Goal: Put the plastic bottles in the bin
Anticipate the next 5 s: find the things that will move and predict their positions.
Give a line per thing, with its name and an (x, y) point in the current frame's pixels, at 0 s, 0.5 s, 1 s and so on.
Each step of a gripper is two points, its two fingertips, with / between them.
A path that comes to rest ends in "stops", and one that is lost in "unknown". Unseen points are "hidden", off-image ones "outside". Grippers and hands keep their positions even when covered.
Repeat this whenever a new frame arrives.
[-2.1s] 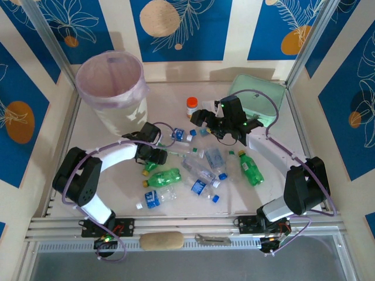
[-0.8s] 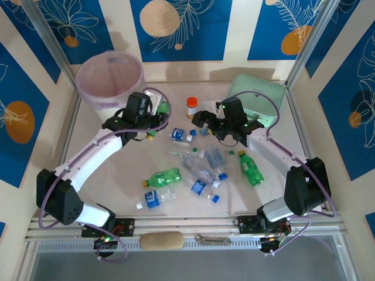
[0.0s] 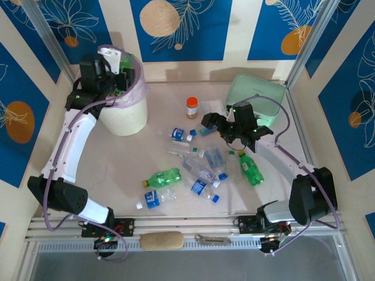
green bottle with yellow cap: (122, 74) (110, 60) (115, 72) (121, 85) hidden hidden hidden hidden hidden hidden hidden
green bottle with yellow cap: (163, 179) (163, 179) (163, 179) (163, 179) (163, 179) (163, 179) (163, 179) (163, 179) (161, 171) (159, 164) (158, 163)
robot's left gripper: (118, 68)/(132, 71) (100, 54)/(114, 55) (103, 62)/(117, 63) (101, 67)/(123, 68) (107, 76)/(127, 74) (149, 140)/(166, 145) (154, 178)/(169, 187) (158, 187)/(171, 199) (155, 187)/(167, 198) stops

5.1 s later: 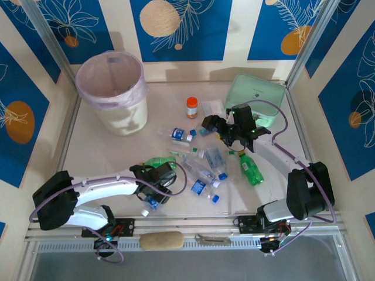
blue-label bottle with white cap: (156, 197) (165, 171) (166, 112) (141, 72) (118, 61) hidden hidden hidden hidden hidden hidden
robot's left gripper: (156, 188)/(165, 196) (166, 161)/(177, 168) (161, 102)/(174, 107) (138, 54)/(153, 60) (103, 48)/(120, 52) (106, 61)/(122, 65) (104, 61)/(127, 64) (110, 60)/(132, 60) (150, 98)/(167, 96) (180, 134)/(195, 133) (183, 133)/(198, 132)
robot's right gripper: (204, 125)/(217, 135) (204, 125)/(217, 135) (204, 125)/(217, 135) (205, 125)/(218, 135) (207, 126)/(220, 137) (209, 127)/(223, 137) (212, 127)/(226, 138) (225, 126)/(242, 136) (234, 141)/(254, 150) (243, 158)/(258, 164) (243, 160)/(258, 166)

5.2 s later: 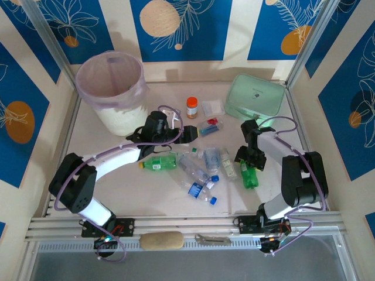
green bottle with yellow cap: (248, 170) (247, 170) (247, 170) (239, 151) (218, 132) (206, 127) (203, 126) (189, 110) (171, 90) (154, 70) (125, 59)
robot's left gripper: (183, 133)/(198, 132) (184, 134)/(198, 133) (184, 134)/(198, 132) (185, 133)/(200, 132) (191, 134)/(203, 136) (197, 137)/(208, 140) (202, 137)/(208, 139) (199, 136)/(206, 137) (186, 132)/(194, 132) (156, 85)/(166, 86) (115, 61)/(128, 62)
robot's right gripper: (242, 163)/(257, 168) (242, 165)/(257, 170) (242, 165)/(254, 169) (240, 148)/(252, 153) (214, 122)/(223, 127) (199, 120)/(208, 125) (197, 120)/(205, 125) (198, 118)/(208, 125) (208, 117)/(219, 126) (207, 122)/(220, 133) (208, 123)/(222, 134)

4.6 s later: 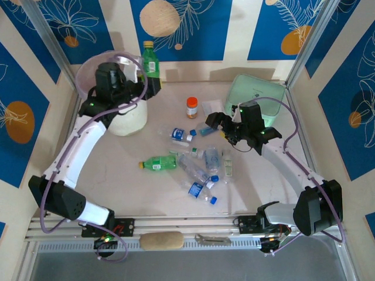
green bottle with yellow cap: (151, 66) (119, 58) (107, 59) (110, 74) (115, 89) hidden hidden hidden (113, 94) stops
robot's left gripper: (149, 78)/(160, 80) (109, 61)/(122, 62) (102, 73)/(115, 72) (103, 78)/(118, 77) (101, 78)/(122, 76) (110, 74)/(130, 73) (155, 111)/(171, 113) (177, 129)/(192, 131) stops
robot's right gripper: (207, 122)/(221, 133) (208, 124)/(222, 134) (209, 125)/(223, 135) (210, 124)/(225, 134) (210, 123)/(225, 134) (210, 126)/(225, 136) (211, 130)/(229, 139) (221, 149)/(238, 153) (224, 160)/(237, 163) (221, 159)/(234, 162) (222, 163)/(234, 165)

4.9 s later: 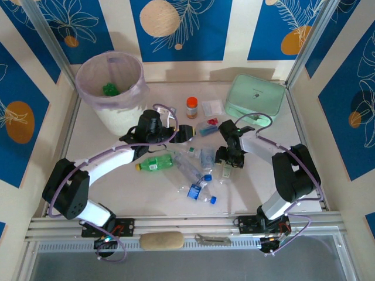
clear bottle with white label: (227, 166) (228, 156) (218, 133) (207, 129) (203, 129) (201, 129) (188, 120) (155, 75) (130, 66) (114, 67) (119, 79)
robot's left gripper: (179, 130)/(193, 131) (176, 133)/(192, 133) (188, 134)/(202, 138) (196, 140)/(209, 145) (199, 139)/(208, 142) (198, 138)/(206, 141) (184, 136)/(193, 138) (154, 85)/(165, 87) (115, 77)/(128, 78) (111, 82)/(124, 82) (108, 82)/(126, 81)
robot's right gripper: (221, 163)/(235, 165) (223, 156)/(234, 159) (214, 125)/(223, 129) (203, 121)/(211, 126) (199, 122)/(207, 127) (198, 122)/(208, 128) (213, 120)/(224, 131) (209, 125)/(221, 137) stops

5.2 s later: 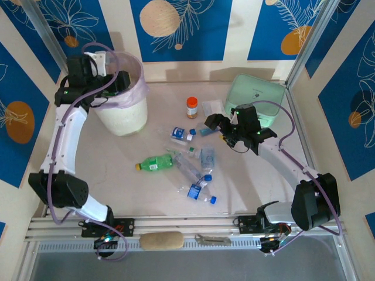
green bottle with yellow cap: (155, 163) (155, 163) (155, 163) (156, 167) (157, 171) (158, 172) (158, 172) (160, 157) (152, 119) (133, 81) (116, 71)
robot's left gripper: (108, 78)/(126, 77) (130, 108)/(148, 107) (148, 142)/(164, 143) (151, 153)/(168, 154) (151, 166)/(168, 170) (151, 172)/(167, 177) (153, 173)/(164, 177) (153, 161)/(164, 165) (153, 117)/(164, 122) (122, 76)/(135, 78) (104, 68)/(117, 67)
robot's right gripper: (207, 124)/(220, 135) (202, 128)/(216, 139) (198, 127)/(212, 138) (197, 125)/(211, 136) (197, 125)/(211, 136) (197, 125)/(211, 136) (197, 125)/(211, 136) (197, 125)/(211, 136) (198, 127)/(213, 138) (204, 127)/(218, 138) (210, 127)/(224, 138)

